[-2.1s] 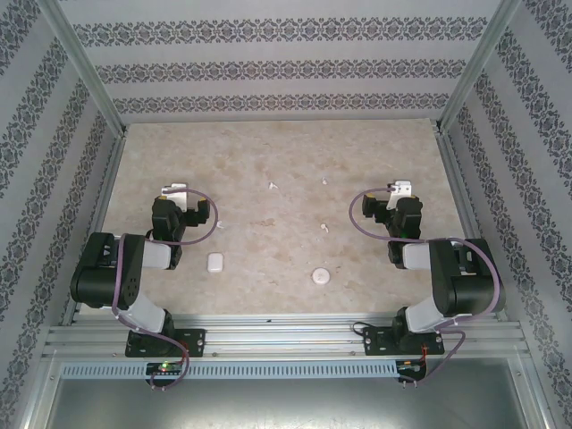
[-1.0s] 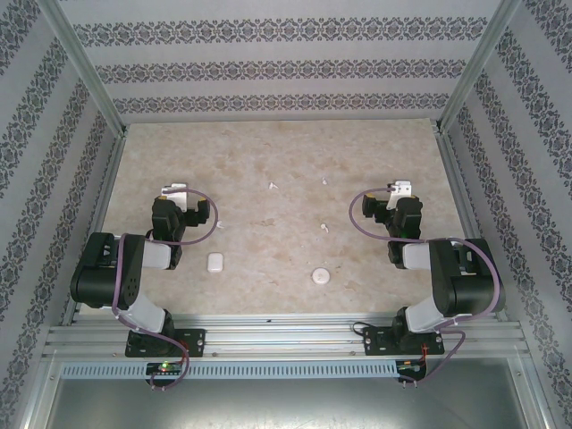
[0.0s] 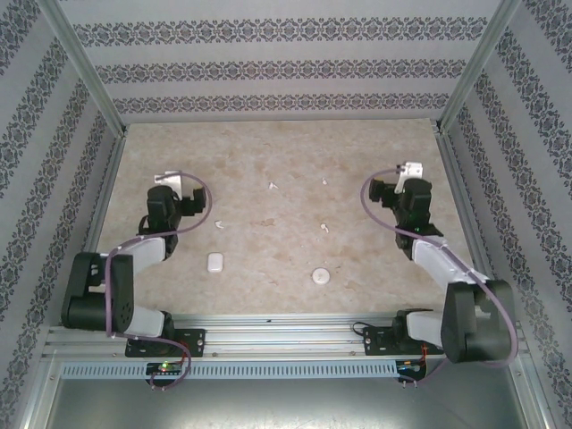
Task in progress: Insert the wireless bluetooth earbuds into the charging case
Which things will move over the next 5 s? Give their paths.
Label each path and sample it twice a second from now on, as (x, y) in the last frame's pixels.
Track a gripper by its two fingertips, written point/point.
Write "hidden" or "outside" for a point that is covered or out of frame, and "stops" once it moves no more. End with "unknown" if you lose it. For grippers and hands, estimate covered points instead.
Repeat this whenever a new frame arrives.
white charging case: (215, 262) (215, 262) (215, 262) (215, 262) hidden hidden hidden hidden hidden (263, 238) (267, 238)
robot's left gripper: (165, 189)/(197, 188) (166, 207)/(197, 200) (190, 254)/(222, 254) (205, 262)/(232, 263) (203, 266)/(228, 267) (207, 265)/(226, 266) (211, 264)/(224, 265) (219, 257)/(230, 258) (240, 241)/(249, 246) (262, 240)/(266, 248) (267, 237)/(272, 246)
robot's right gripper: (379, 179)/(411, 182) (328, 204)/(360, 201) (300, 234)/(331, 229) (320, 224)/(352, 227) (322, 229)/(352, 233) (326, 227)/(356, 232) (330, 223)/(357, 232) (324, 226)/(348, 235) (314, 221)/(334, 231) (277, 217)/(295, 225) (266, 231)/(282, 237)

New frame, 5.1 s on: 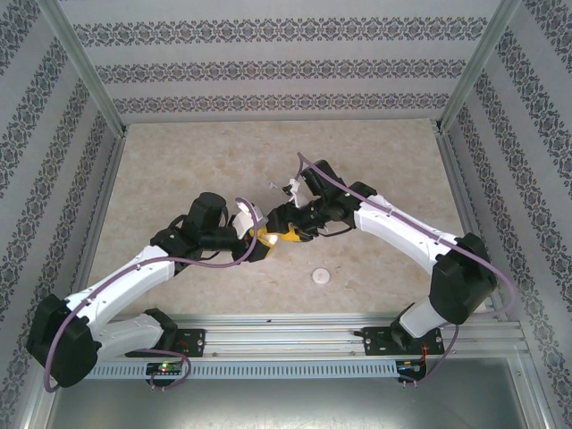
white charging case: (268, 239) (269, 239) (268, 238) (282, 201) (282, 181) (279, 177) (275, 184) (271, 198) (271, 200) (271, 202) (271, 205)
robot's left gripper: (268, 236)/(272, 245) (269, 237)/(273, 246) (266, 231)/(273, 245) (247, 194)/(265, 202) (268, 188)/(274, 185) (275, 180)/(276, 179) (270, 182)/(270, 181) (265, 197)/(265, 198) (266, 203)/(266, 205) (267, 204)/(267, 208) (267, 200)/(266, 210)
robot's right gripper: (265, 232)/(280, 237) (265, 233)/(277, 238) (265, 237)/(269, 238) (288, 197)/(291, 200) (282, 180)/(284, 182) (279, 177)/(280, 179) (286, 178)/(291, 184) (279, 197)/(286, 191) (273, 205)/(276, 200) stops

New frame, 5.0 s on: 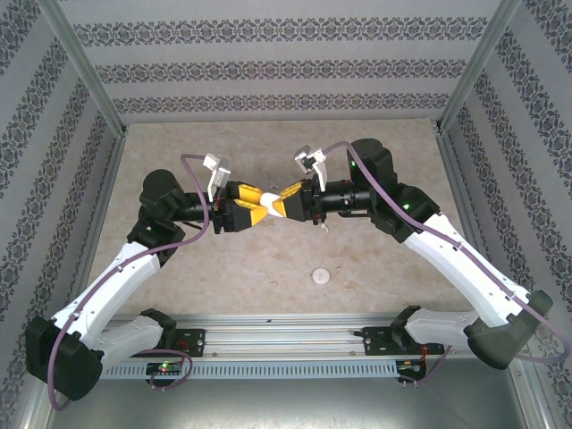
white charging case: (271, 205) (269, 205) (269, 206) (268, 209) (265, 213) (248, 214) (214, 225) (207, 240) (207, 243) stops
robot's left gripper: (267, 200)/(266, 210) (269, 200)/(268, 209) (270, 203)/(269, 209) (269, 208)/(269, 210) (263, 216)/(263, 219) (244, 215)/(245, 217) (213, 229)/(215, 231) (207, 246)/(209, 247) stops
robot's right gripper: (275, 205)/(277, 201) (272, 205)/(274, 202) (272, 206)/(273, 202) (271, 208)/(274, 204) (278, 196)/(284, 192) (285, 194)/(300, 193) (246, 208)/(262, 207) (212, 215)/(227, 212) (214, 220)/(227, 217) stops

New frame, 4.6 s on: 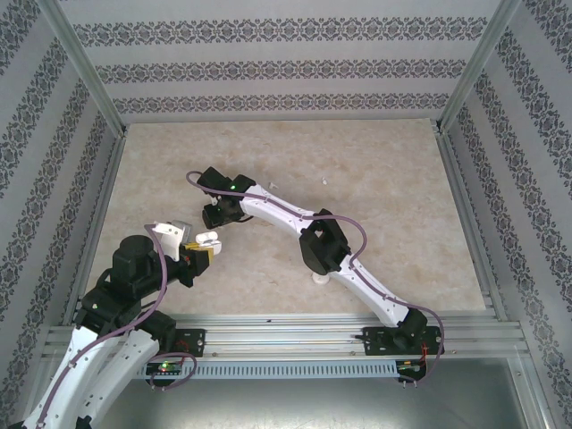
white charging case: (208, 244) (210, 246) (210, 248) (219, 249) (229, 244) (242, 244) (256, 253) stops
robot's left gripper: (208, 248)/(210, 249) (209, 251)/(211, 252) (209, 252)/(211, 253) (216, 254)/(218, 255) (232, 244)/(234, 245) (237, 244)/(239, 245) (256, 256)/(257, 259) stops
robot's right gripper: (212, 223)/(225, 218) (215, 223)/(224, 220) (218, 224)/(224, 222) (242, 230)/(248, 228) (282, 231)/(289, 231) (279, 231)/(294, 231) (273, 222)/(288, 220) (276, 229)/(290, 226) (277, 231)/(291, 228) (277, 234)/(290, 231) (282, 234)/(289, 232)

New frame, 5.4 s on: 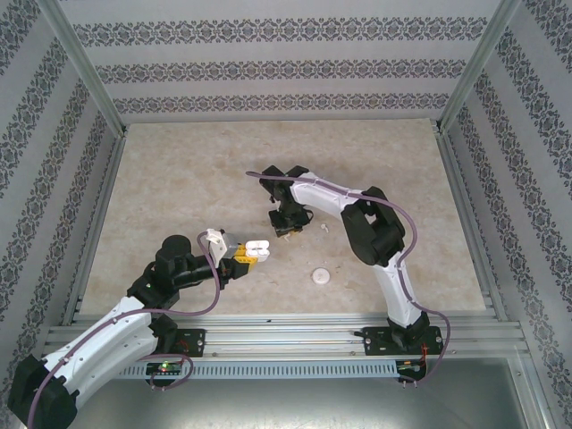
white charging case: (256, 251) (259, 249) (261, 234) (258, 223) (257, 218) (256, 217) (256, 216) (256, 216) (256, 216) (255, 214) hidden
robot's left gripper: (254, 254)/(255, 257) (257, 252)/(258, 255) (260, 236)/(262, 239) (259, 224)/(261, 227) (259, 219)/(261, 221) stops
robot's right gripper: (285, 235)/(290, 233) (282, 209)/(288, 208) (279, 199)/(285, 199) (258, 202)/(264, 201) (255, 207)/(260, 207) (253, 213)/(258, 212) (252, 214)/(257, 213) (250, 215)/(258, 213) (248, 215)/(259, 213) (246, 214)/(260, 211) (245, 208)/(259, 204)

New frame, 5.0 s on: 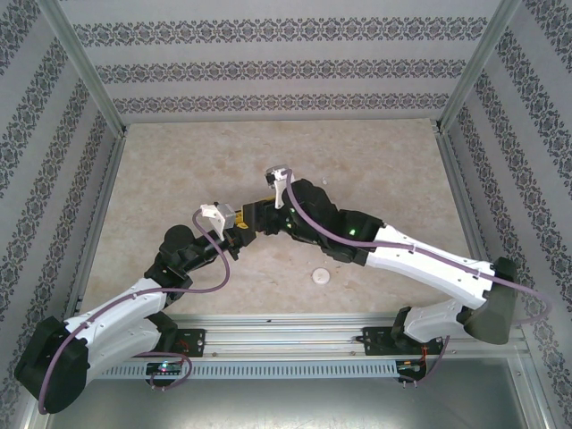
white charging case: hidden (256, 218) (259, 223) (259, 225) (259, 225) (255, 224) (251, 226) (250, 231) (253, 234) (259, 239) (263, 241)
white earbud: hidden (253, 219) (255, 225) (255, 227) (254, 227) (251, 226) (247, 228) (246, 233) (250, 236) (256, 239) (259, 241)
white earbud: hidden hidden (273, 186) (273, 186) (273, 186) (273, 186) (277, 192) (285, 207) (287, 217) stops
robot's left gripper: (257, 217)/(259, 219) (255, 221)/(257, 223) (257, 226)/(259, 228) (258, 228)/(260, 230) (257, 228)/(259, 230) (254, 228)/(256, 230) (250, 228)/(252, 230) (249, 234)/(250, 236) (251, 238)/(252, 240) (260, 245)/(261, 247) (262, 244)/(263, 246)
robot's right gripper: (245, 208)/(259, 204) (274, 187)/(290, 186) (275, 179)/(289, 179) (269, 174)/(282, 173) (264, 177)/(276, 177) (266, 183)/(278, 182) (273, 186)/(280, 186) (283, 204)/(289, 204) (281, 218)/(293, 218) (283, 209)/(294, 209) (283, 213)/(294, 212)

